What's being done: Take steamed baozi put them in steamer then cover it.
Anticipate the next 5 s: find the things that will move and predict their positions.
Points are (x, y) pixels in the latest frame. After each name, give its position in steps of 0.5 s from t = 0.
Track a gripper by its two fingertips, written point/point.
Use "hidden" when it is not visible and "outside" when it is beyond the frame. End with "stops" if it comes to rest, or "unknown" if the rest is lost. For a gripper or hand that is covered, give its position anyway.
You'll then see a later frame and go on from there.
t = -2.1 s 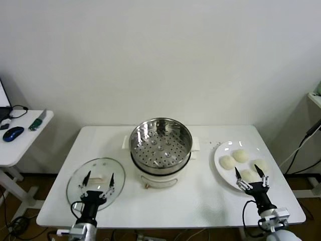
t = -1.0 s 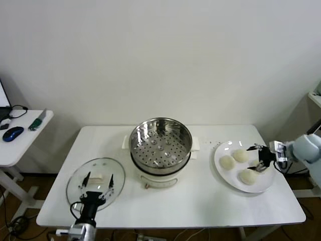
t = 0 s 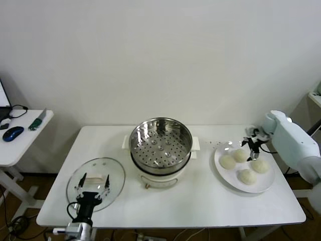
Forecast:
white baozi: (241, 156) (241, 155) (240, 152) (228, 143) (200, 133) (171, 123) (165, 130) (161, 136) stops
robot's left gripper: (86, 173)/(108, 174) (85, 173)/(106, 175) (85, 174)/(106, 176) (84, 176)/(106, 177) (83, 179)/(105, 181) (81, 181)/(104, 182) (79, 183)/(101, 184) (80, 184)/(102, 185) stops
robot's right gripper: (243, 147)/(248, 162) (240, 149)/(245, 163) (240, 149)/(244, 161) (229, 127)/(236, 139) (193, 111)/(206, 120) (163, 123)/(179, 125) (156, 134)/(171, 134) (154, 135)/(171, 135) (159, 124)/(177, 127) (198, 113)/(210, 127) (227, 140)/(233, 156)

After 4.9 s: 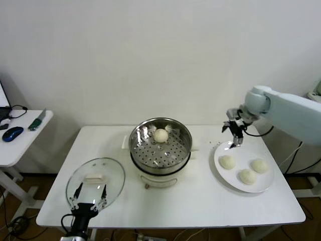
white baozi: (228, 162) (227, 162) (227, 162) (226, 157) (221, 142) (196, 117) (164, 123) (152, 140) (148, 149) stops
robot's left gripper: (82, 182)/(105, 184) (81, 184)/(104, 185) (82, 185)/(104, 186) (82, 185)/(105, 187) (85, 184)/(107, 186) (90, 184)/(113, 187) (92, 183)/(115, 186) (87, 183)/(110, 186) stops
robot's right gripper: (225, 135)/(232, 151) (230, 152)/(233, 168) (229, 155)/(232, 171) (229, 156)/(231, 169) (224, 134)/(226, 146) (195, 110)/(197, 122) (162, 120)/(164, 133) (150, 139)/(153, 152) (149, 140)/(153, 156) (169, 127)/(174, 142) (215, 133)/(222, 149)

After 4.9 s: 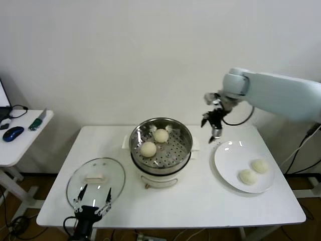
white baozi: (248, 176) (248, 176) (248, 176) (247, 176) (247, 175) (234, 145) (194, 123) (178, 142) (167, 158) stops
robot's left gripper: (87, 184)/(110, 187) (87, 186)/(110, 189) (86, 188)/(109, 191) (87, 190)/(110, 194) (87, 190)/(110, 193) (88, 189)/(111, 193) (86, 192)/(109, 195) (83, 193)/(106, 196) stops
robot's right gripper: (206, 129)/(213, 145) (239, 154)/(246, 171) (248, 166)/(255, 183) (247, 169)/(254, 185) (247, 169)/(252, 183) (230, 139)/(240, 151) (187, 121)/(202, 128) (165, 141)/(181, 142) (160, 158)/(176, 156) (157, 154)/(176, 153) (175, 126)/(192, 135)

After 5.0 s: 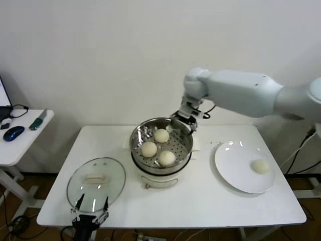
white baozi: (260, 166) (260, 166) (260, 166) (259, 164) (258, 163) (252, 154) (218, 125) (187, 123) (176, 138) (175, 143) (176, 144)
robot's left gripper: (83, 193)/(106, 196) (86, 189)/(108, 192) (85, 189)/(108, 191) (84, 190)/(107, 192) (84, 190)/(107, 192) (85, 188)/(108, 190) (93, 182)/(116, 186) (98, 180)/(121, 185) (98, 180)/(120, 185) (97, 179)/(120, 184) (92, 176)/(115, 181)
robot's right gripper: (175, 126)/(192, 135) (226, 130)/(234, 146) (255, 151)/(261, 168) (261, 157)/(266, 173) (260, 161)/(265, 174) (254, 150)/(257, 162) (219, 115)/(221, 128) (188, 118)/(190, 130) (177, 132)/(179, 145) (177, 136)/(179, 151) (177, 130)/(180, 145)

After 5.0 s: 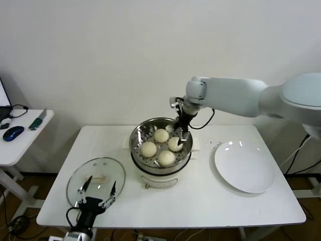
glass lid with white handle: (96, 184) (96, 184) (96, 184) (96, 184) (96, 184) (96, 184) (96, 184) (93, 182) (88, 178) (88, 167) (88, 153)
robot's left gripper: (92, 176)/(115, 181) (89, 171)/(112, 176) (86, 165)/(109, 173) (83, 165)/(99, 177) (86, 169)/(94, 183) (89, 165)/(94, 178) (90, 161)/(95, 173) (91, 162)/(94, 168) (88, 162)/(89, 163) (73, 155)/(74, 156) (81, 134)/(82, 135)
robot's right gripper: (177, 130)/(180, 145) (182, 117)/(180, 134) (192, 118)/(182, 131) (227, 122)/(212, 128) (251, 143)/(234, 145) (259, 153)/(241, 153) (259, 157)/(241, 157) (256, 158)/(238, 158) (255, 158)/(237, 158) (254, 153)/(236, 154) (249, 148)/(231, 150)

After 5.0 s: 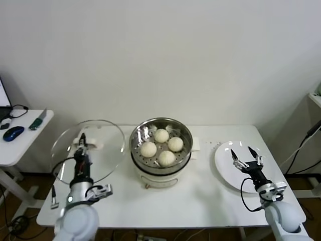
glass lid with white handle: (88, 153) (119, 146) (150, 138) (159, 139) (161, 141) stops
robot's left gripper: (81, 134)/(82, 135) (120, 117)/(120, 118) (149, 118)/(149, 119) (157, 121)/(157, 122) (159, 122)/(159, 124) (161, 122)/(161, 124) (160, 124)/(160, 125) (160, 123)/(160, 127) (156, 121)/(158, 133) (142, 121)/(150, 135) (101, 134)/(119, 144)
robot's right gripper: (249, 148)/(231, 150) (247, 149)/(230, 151) (253, 152)/(235, 155) (253, 154)/(235, 157) (253, 154)/(235, 157) (252, 154)/(234, 157) stops

